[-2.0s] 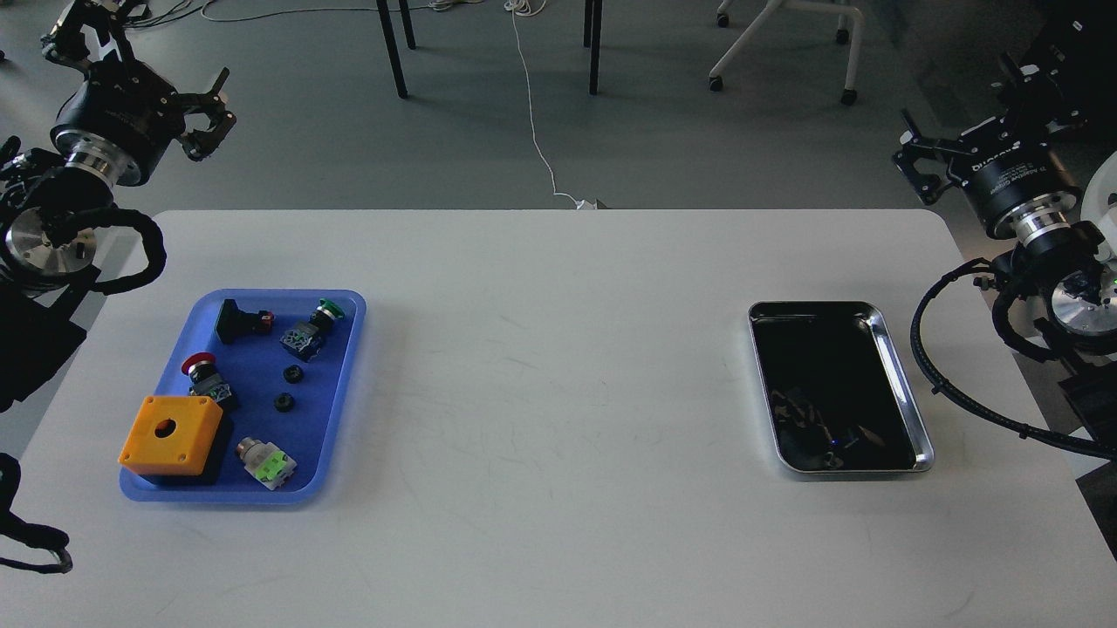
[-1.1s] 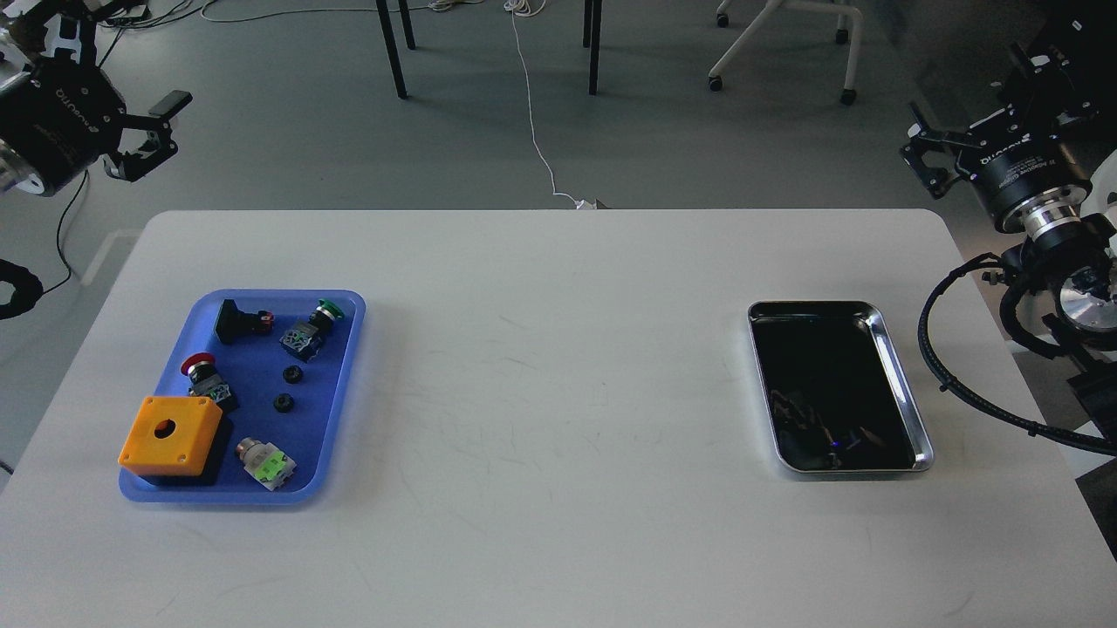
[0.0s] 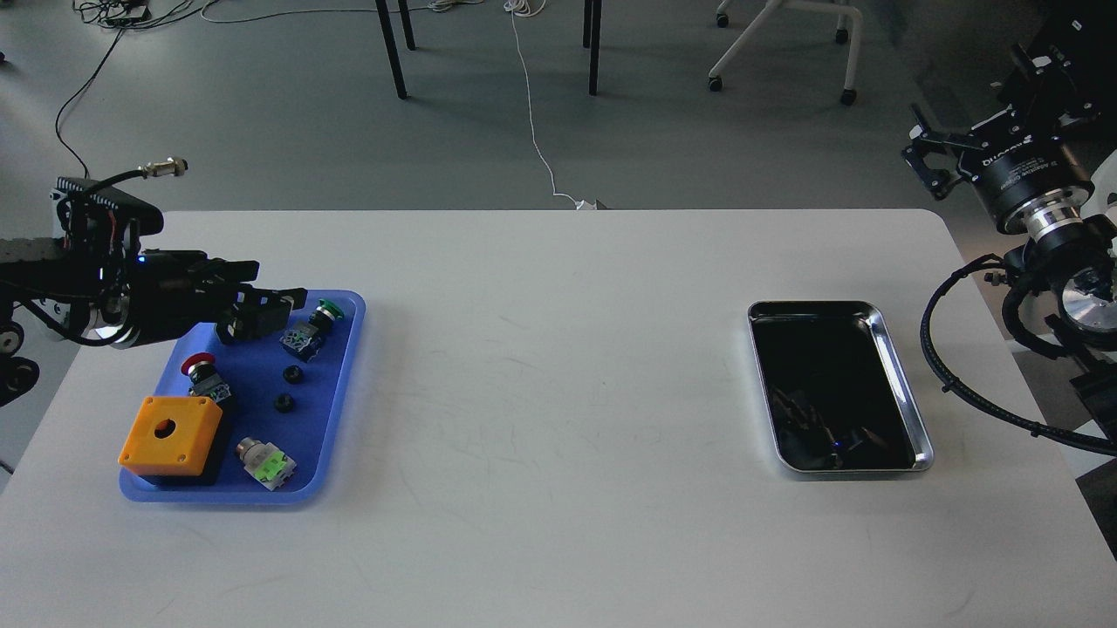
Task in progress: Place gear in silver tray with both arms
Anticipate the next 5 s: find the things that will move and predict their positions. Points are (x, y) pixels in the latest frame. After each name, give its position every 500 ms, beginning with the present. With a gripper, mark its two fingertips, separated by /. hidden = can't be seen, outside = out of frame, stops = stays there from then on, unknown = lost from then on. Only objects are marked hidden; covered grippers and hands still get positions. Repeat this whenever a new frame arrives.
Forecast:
small black gear: (283, 403) (283, 403) hidden (283, 403) (283, 403) (284, 402) (280, 353) (362, 320) (524, 314) (615, 353) (616, 388)
robot's left gripper: (300, 285)/(255, 264) (308, 373)/(270, 349) (308, 387)/(272, 365) (307, 407)/(277, 383) (300, 409)/(277, 391) (288, 404)/(276, 395) (269, 387)/(262, 382) (331, 264)/(324, 258) (528, 298)/(523, 291) (625, 362)/(620, 354) (619, 385)/(614, 377)
robot's right gripper: (1010, 49)/(918, 102) (1007, 52)/(916, 105) (1008, 52)/(916, 106) (1006, 57)/(915, 110) (1007, 57)/(916, 110) (1008, 57)/(916, 110) (1009, 56)/(918, 110) (1017, 53)/(926, 107) (1056, 49)/(960, 105) (1077, 79)/(981, 133) (1069, 94)/(976, 147)

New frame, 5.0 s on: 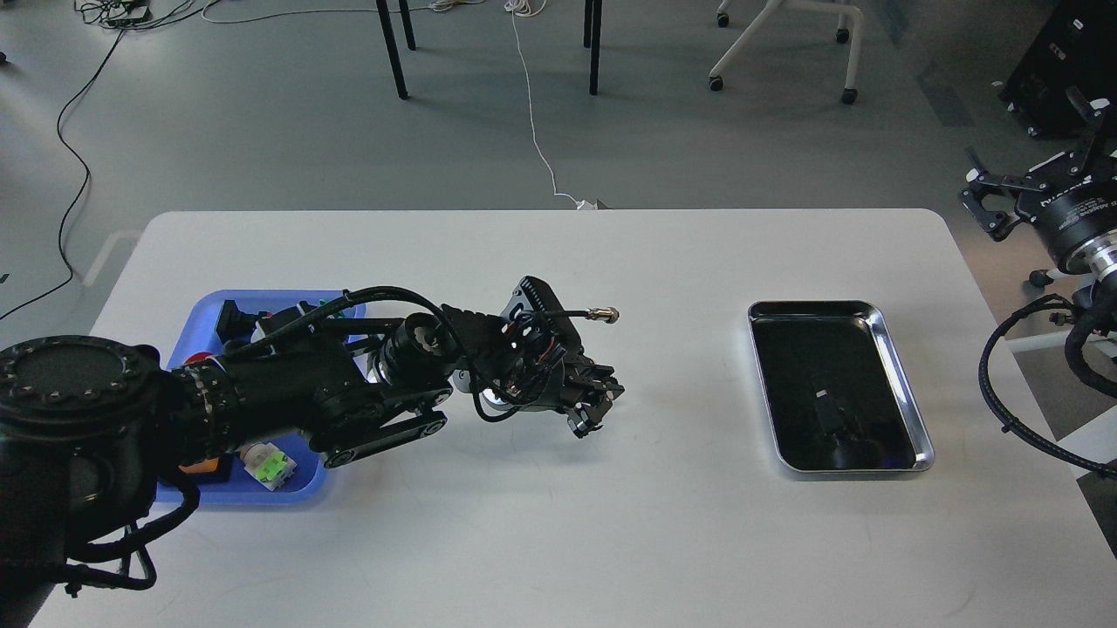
robot's left gripper: (617, 388)/(612, 380) (640, 413)/(627, 391) (654, 399)/(622, 354) (585, 181)/(550, 194) outside/(347, 25) outside/(289, 65) outside/(283, 59) outside/(273, 63) outside/(259, 69) outside/(249, 78) outside/(249, 78)
robot's right gripper: (1068, 93)/(975, 146) (1061, 98)/(970, 152) (1057, 93)/(967, 150) outside/(899, 84) (650, 49)/(691, 108) (537, 329)/(590, 301) (600, 390)/(637, 354) (607, 416)/(638, 386) (611, 409)/(636, 386) (616, 408)/(635, 391) (619, 401)/(632, 390)

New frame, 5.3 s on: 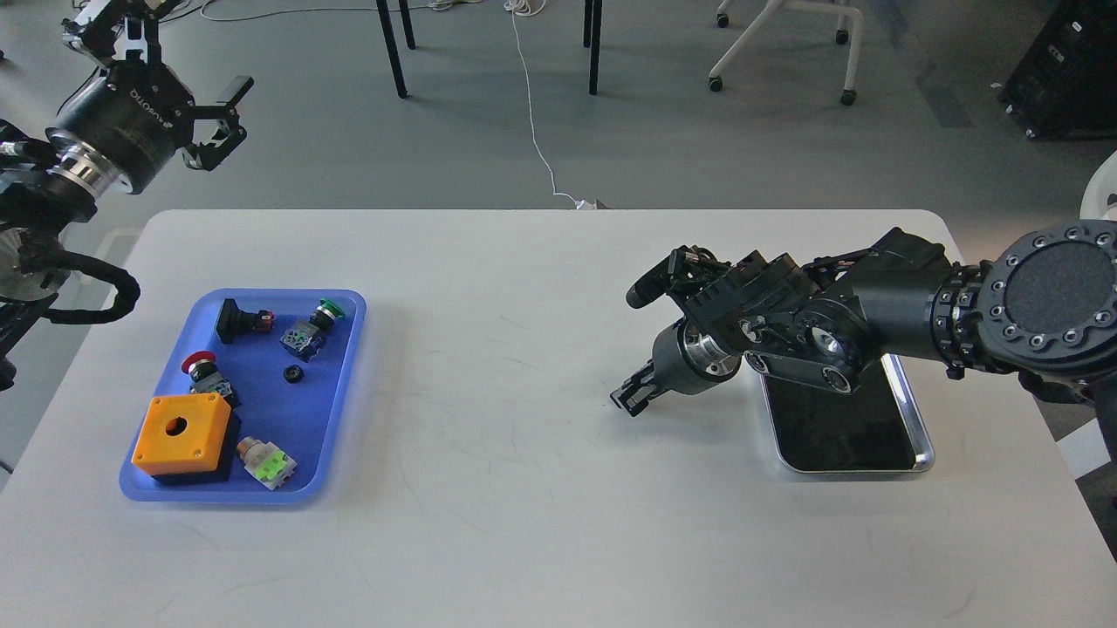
small black gear: (625, 401) (722, 357) (841, 380) hidden (848, 420) stops
robot's left gripper: outside/(240, 77) outside/(217, 77) (173, 8)/(239, 89) (176, 18)/(239, 97) (193, 9)/(247, 92) (388, 108)/(363, 154) (368, 333)/(319, 303) (308, 367)/(276, 346) (303, 374)/(277, 357) stops
robot's right gripper: (621, 400)/(629, 392) (701, 326)/(711, 319) (853, 384)/(864, 378) (829, 420)/(869, 400) (787, 240)/(842, 228) (770, 89)/(794, 135) (881, 6)/(825, 85) (859, 41)/(806, 115) stops

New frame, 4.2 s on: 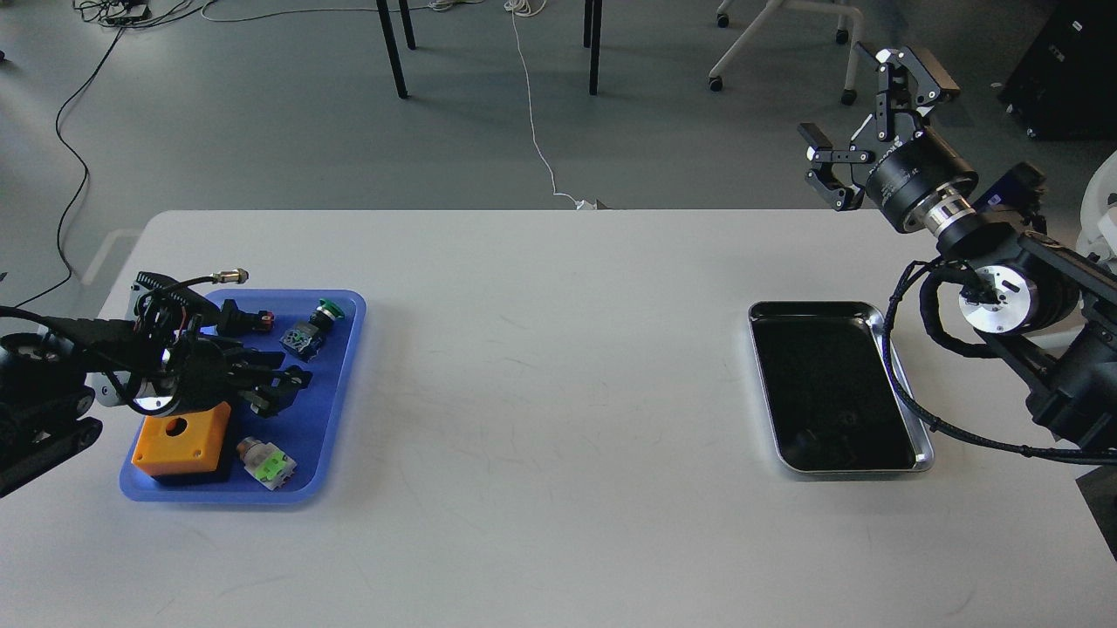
small black gear: (293, 373) (293, 373) (293, 373) (288, 358) (281, 338) (405, 299) (609, 333) (652, 375) (620, 391) stops
robot's left gripper: (307, 378)/(281, 362) (305, 378)/(278, 362) (308, 385)/(283, 370) (309, 384)/(295, 375) (288, 366)/(273, 356) (432, 286)/(420, 272) (622, 341)/(611, 326) (672, 389)/(660, 375) (629, 398)/(614, 383) (699, 313)/(649, 301) outside/(430, 44)
robot's right gripper: (858, 46)/(805, 120) (858, 49)/(806, 123) (858, 49)/(806, 123) (863, 42)/(809, 117) (863, 41)/(809, 116) (883, 32)/(827, 109) (941, 135)/(894, 207) (983, 168)/(937, 238) (1002, 138)/(949, 210) (997, 131)/(952, 205) (836, 105)/(852, 160)

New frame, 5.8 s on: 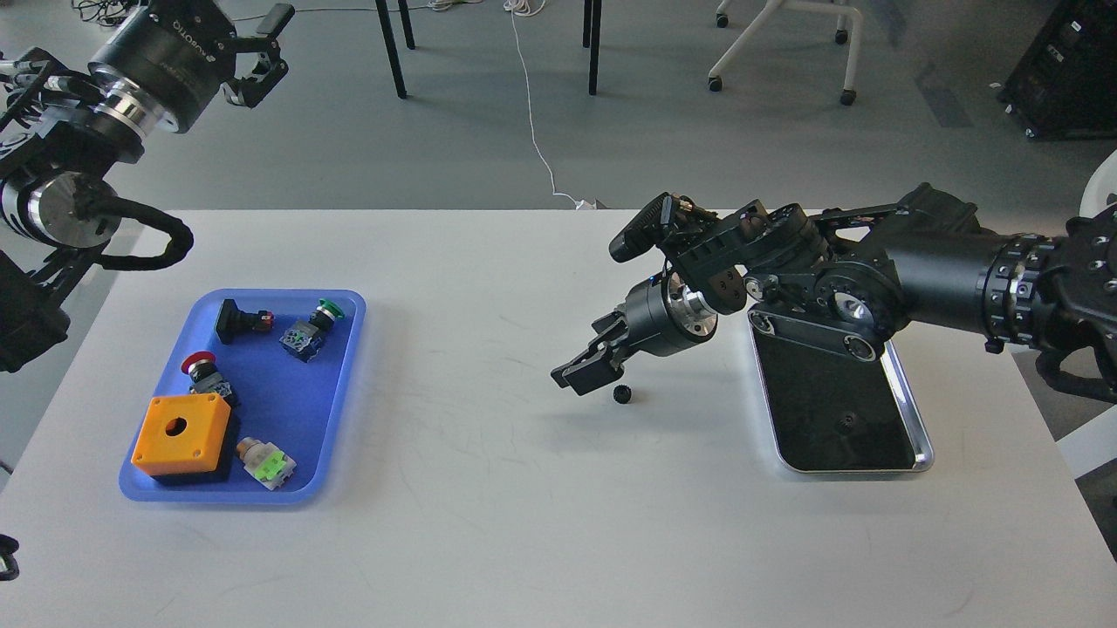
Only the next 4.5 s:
small black gear: (621, 394) hidden (621, 394) (621, 394) (648, 362) (752, 331) (851, 355) (824, 380) stops
robot's left gripper: outside/(282, 5) outside/(262, 9) outside/(258, 21) outside/(258, 33) outside/(257, 38) outside/(257, 37) outside/(268, 42) outside/(281, 51) outside/(275, 34) outside/(330, 52)
robot's right gripper: (561, 372)/(600, 328) (596, 405)/(620, 349) (604, 412)/(625, 362) (611, 420)/(621, 394) (614, 402)/(620, 386) (743, 323)/(752, 308) (864, 361)/(876, 345) (810, 398)/(842, 350) (754, 95)/(803, 101) outside

